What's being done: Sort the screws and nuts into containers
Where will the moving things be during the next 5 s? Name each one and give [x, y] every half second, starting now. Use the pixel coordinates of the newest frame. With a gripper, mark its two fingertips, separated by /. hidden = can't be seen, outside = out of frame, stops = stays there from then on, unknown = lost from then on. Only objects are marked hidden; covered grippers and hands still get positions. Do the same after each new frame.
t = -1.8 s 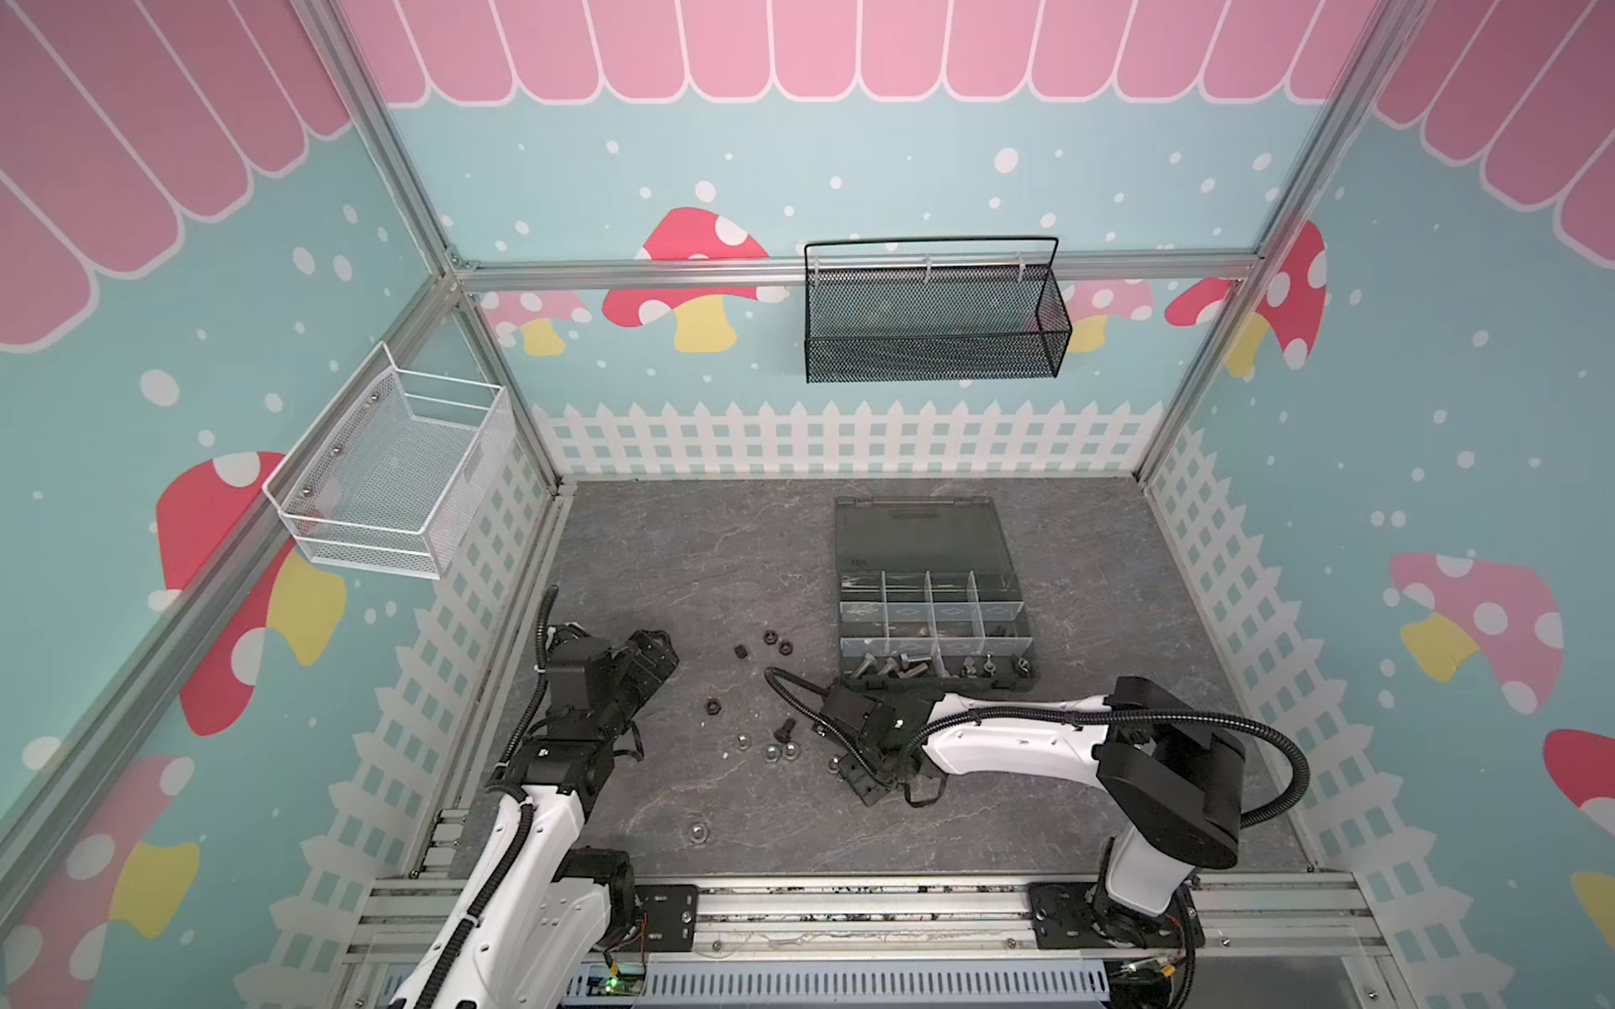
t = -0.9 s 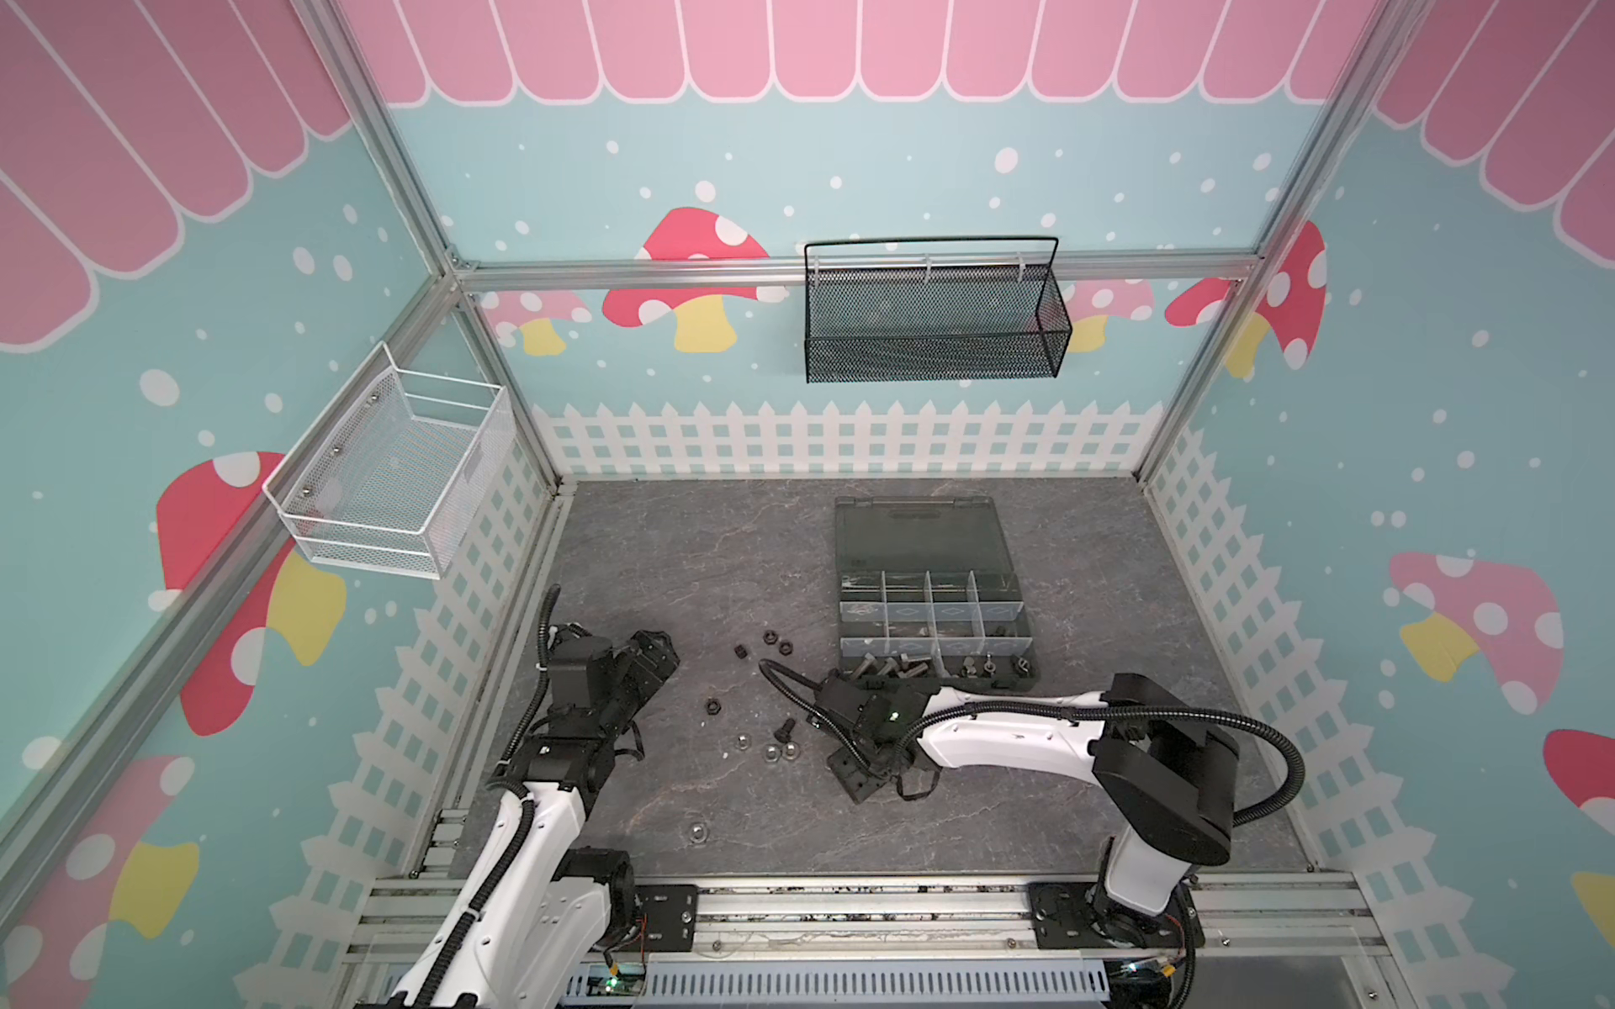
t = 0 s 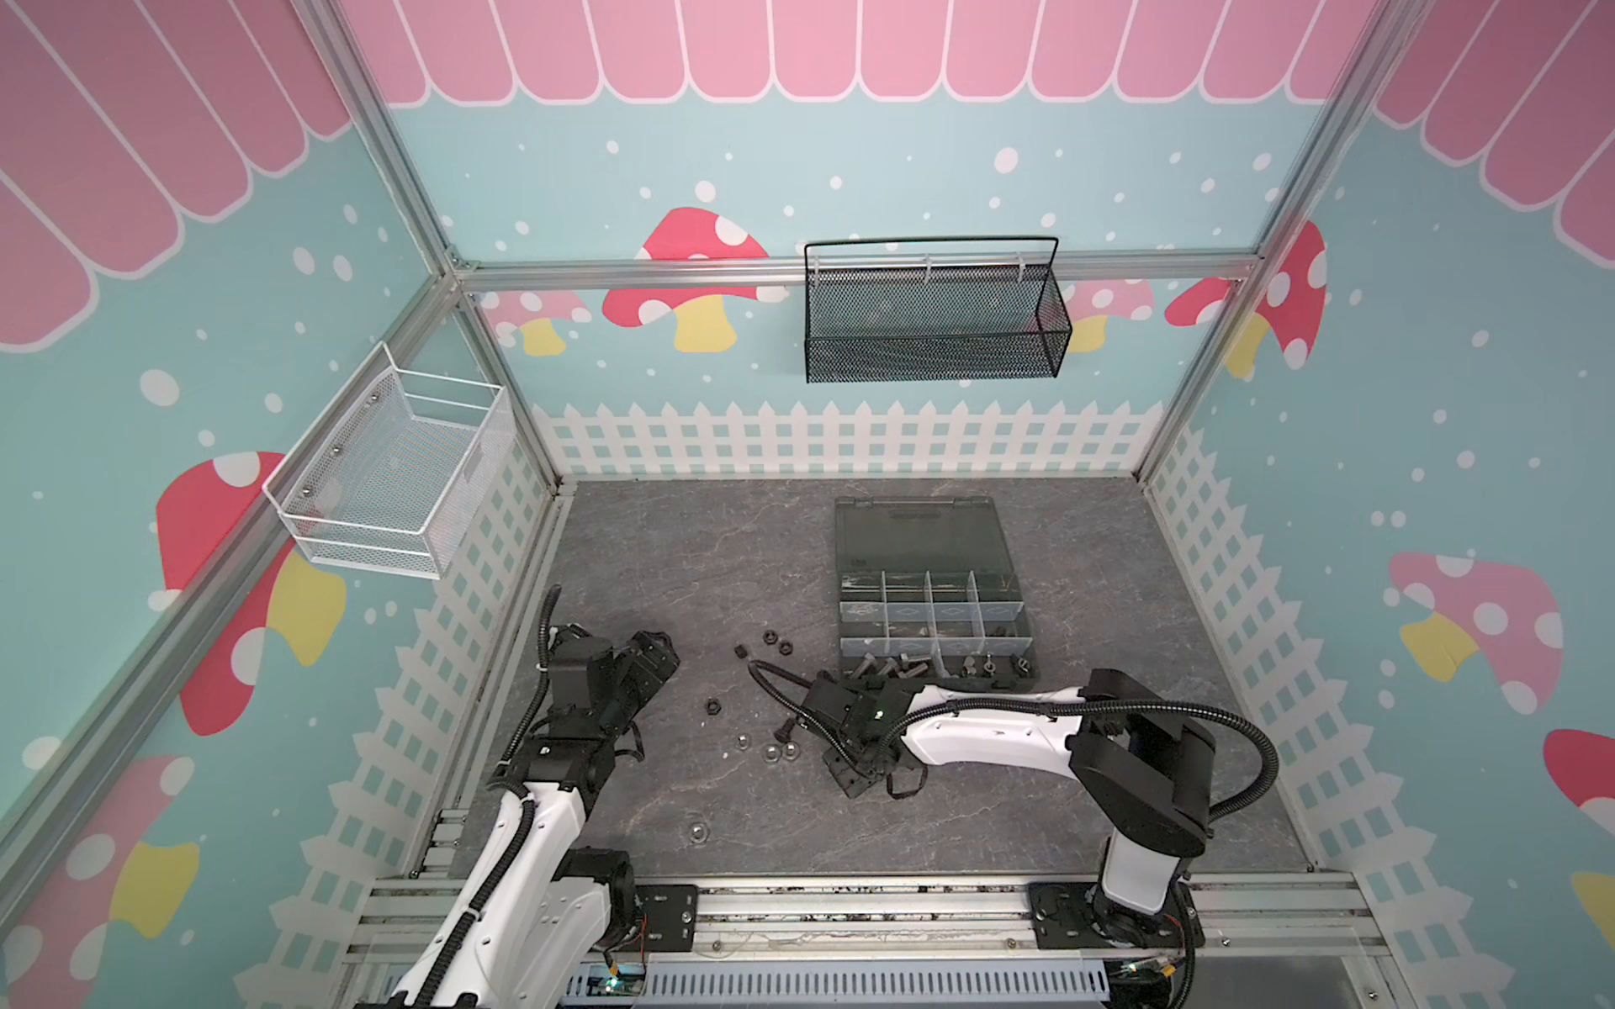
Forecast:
robot's right gripper: [845, 771]/[870, 753] [849, 769]/[867, 756] [860, 735]/[878, 725] [947, 640]/[968, 638] [993, 609]/[1013, 610] [990, 619]/[1015, 621] [988, 603]/[1021, 604] [917, 623]/[951, 617] [854, 681]/[886, 668] [825, 708]/[854, 691] [830, 717]/[859, 699]

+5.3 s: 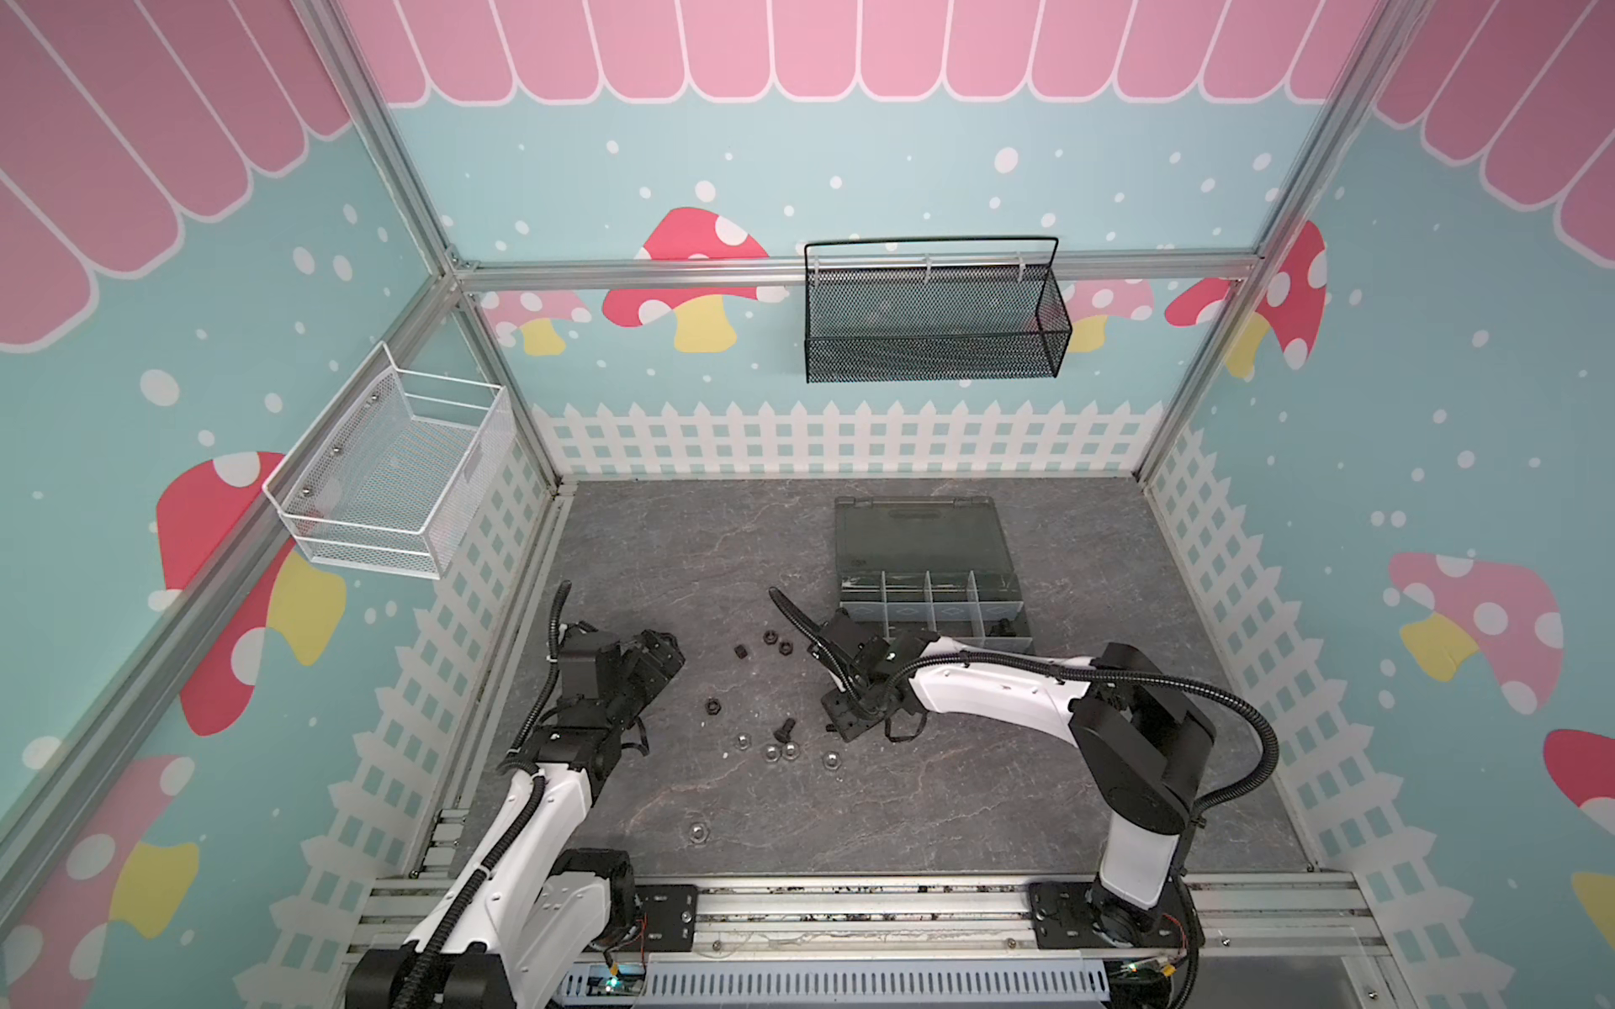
robot's right gripper: [836, 720]/[864, 701] [831, 729]/[858, 709] [833, 731]/[855, 715] [832, 734]/[846, 723] [835, 734]/[844, 728] [842, 710]/[851, 703] [943, 635]/[953, 634] [993, 621]/[1004, 621] [983, 619]/[1009, 619] [949, 613]/[977, 608] [811, 668]/[840, 649]

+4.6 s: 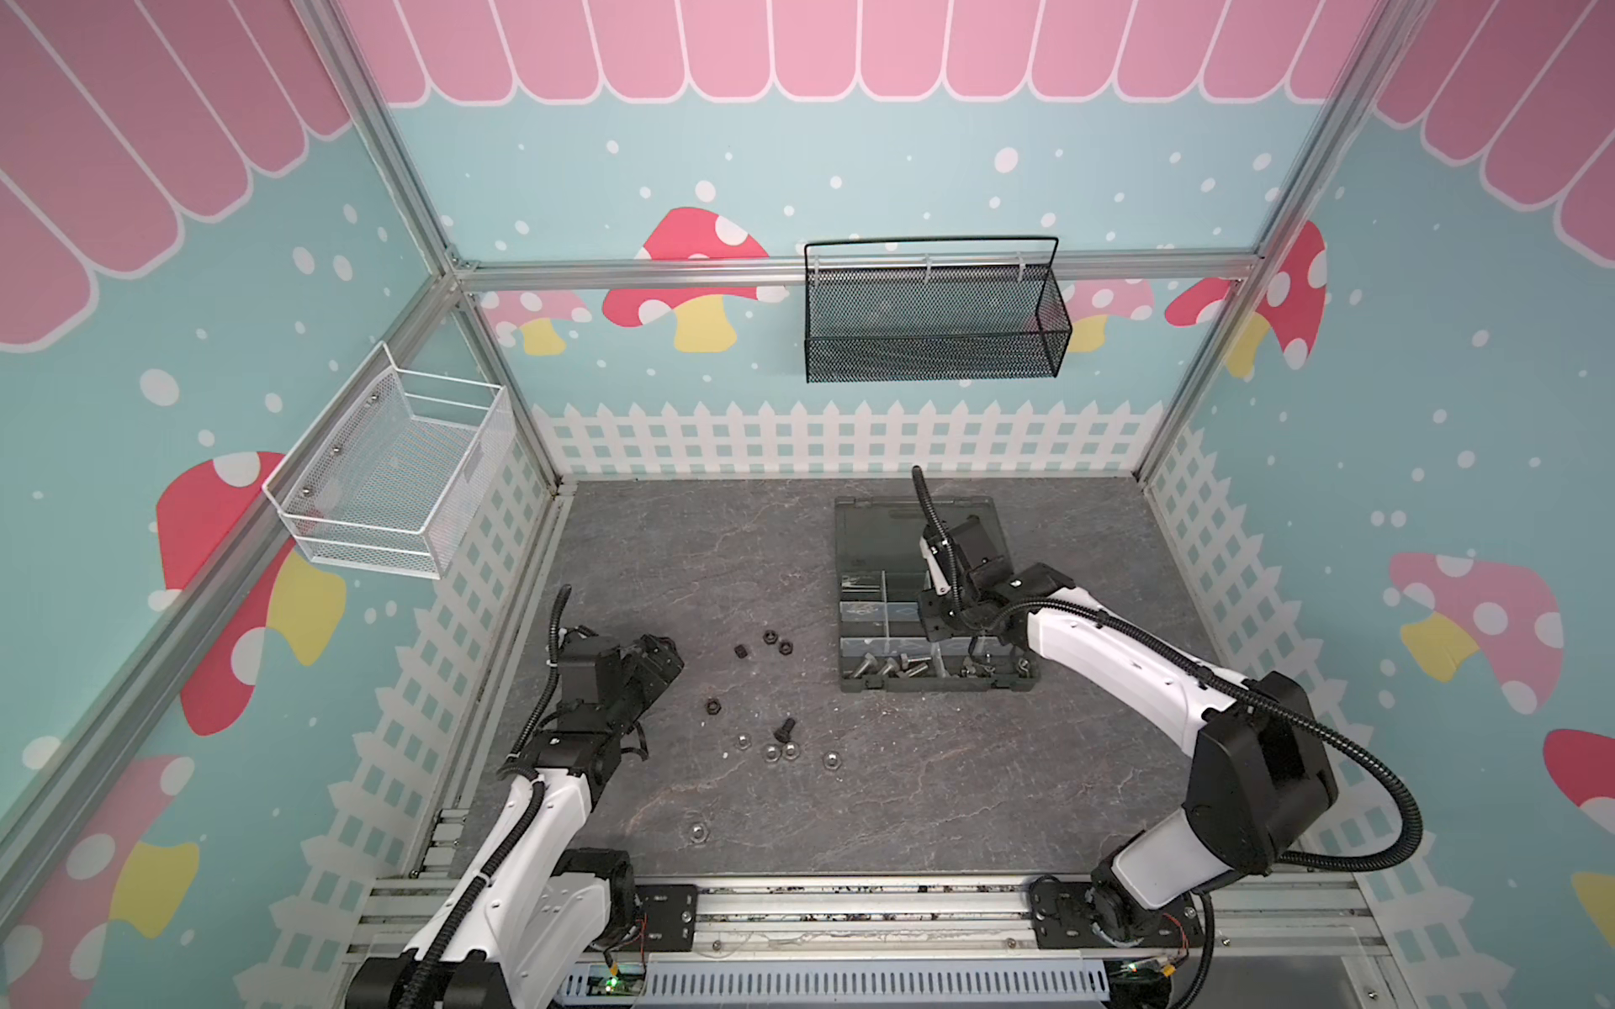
robot's right gripper: [922, 614]/[950, 606] [791, 684]/[820, 661] [774, 721]/[804, 691] [768, 729]/[799, 697] [786, 737]/[815, 710] [797, 736]/[810, 724] [807, 732]/[818, 722] [890, 643]/[903, 638] [991, 627]/[1005, 626] stops

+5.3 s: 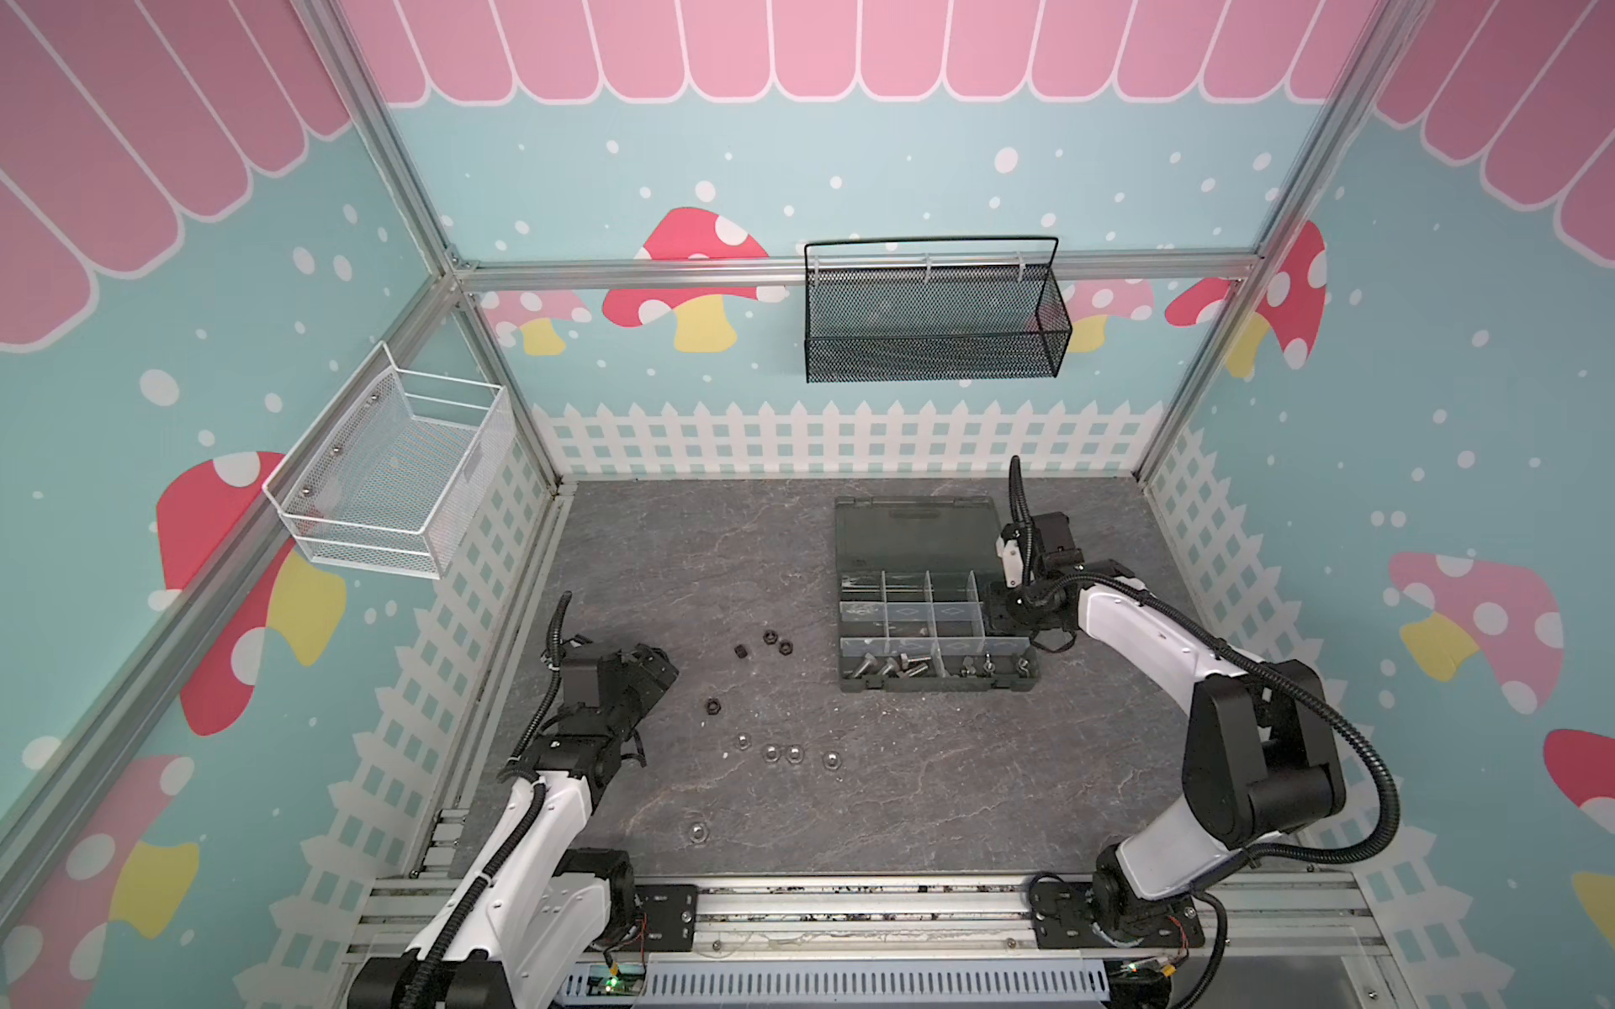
robot's right gripper: [985, 612]/[1010, 612] [926, 632]/[952, 625] [845, 717]/[871, 698] [826, 758]/[851, 733] [823, 774]/[845, 750] [825, 771]/[840, 754] [824, 770]/[834, 758] [832, 730]/[844, 720] [920, 629]/[934, 624] [959, 617]/[973, 614] [955, 623]/[968, 620]

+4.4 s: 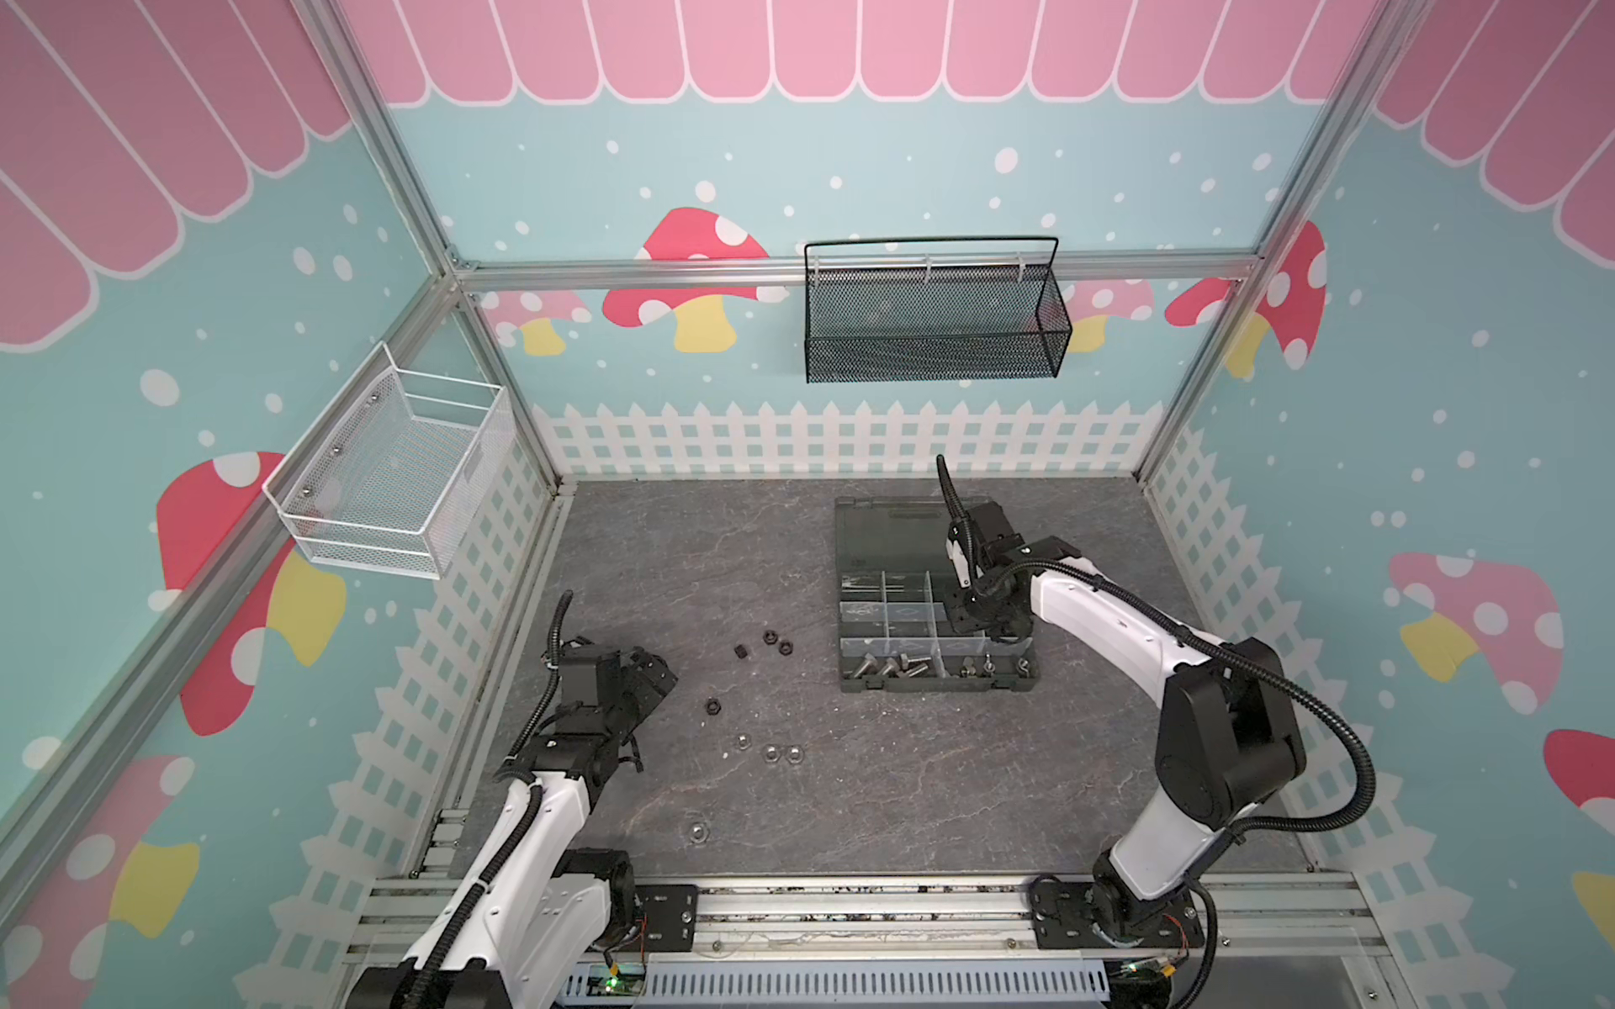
robot's left gripper: [616, 710]/[660, 663] [614, 709]/[660, 662] [622, 730]/[669, 684] [638, 755]/[689, 714] [660, 813]/[712, 783] [675, 840]/[714, 820] [679, 849]/[714, 832] [691, 841]/[715, 830] [701, 831]/[716, 825] [752, 726]/[766, 723] [855, 625]/[869, 625]
robot's right gripper: [957, 616]/[971, 613] [956, 623]/[969, 620] [950, 621]/[971, 616] [950, 607]/[979, 601] [948, 600]/[1005, 593] [948, 606]/[1006, 600] [948, 601]/[1006, 598] [950, 600]/[1007, 597] [959, 597]/[1019, 598] [982, 605]/[1044, 613] [1024, 615]/[1088, 634]

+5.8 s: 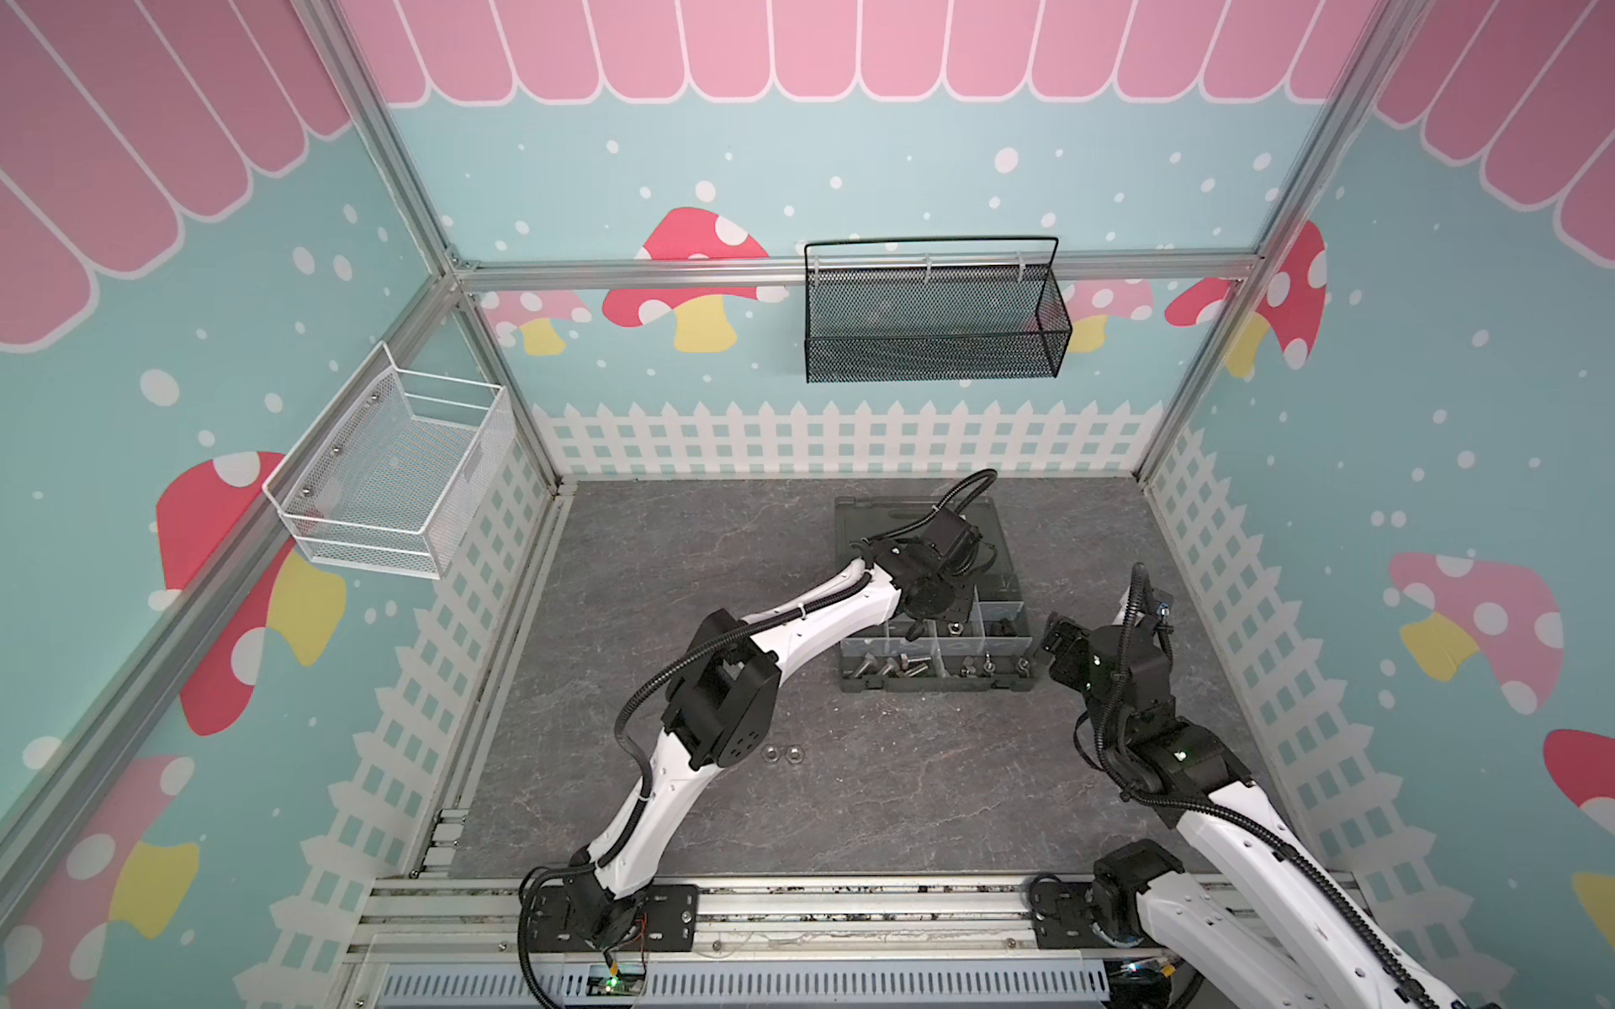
robot's left gripper: [947, 603]/[960, 606] [950, 624]/[967, 629] [953, 619]/[976, 625] [901, 594]/[945, 605] [755, 678]/[804, 682] [718, 739]/[752, 736] [726, 746]/[756, 743] [726, 748]/[748, 745] [731, 744]/[745, 742] [745, 717]/[758, 715] [832, 644]/[845, 644]

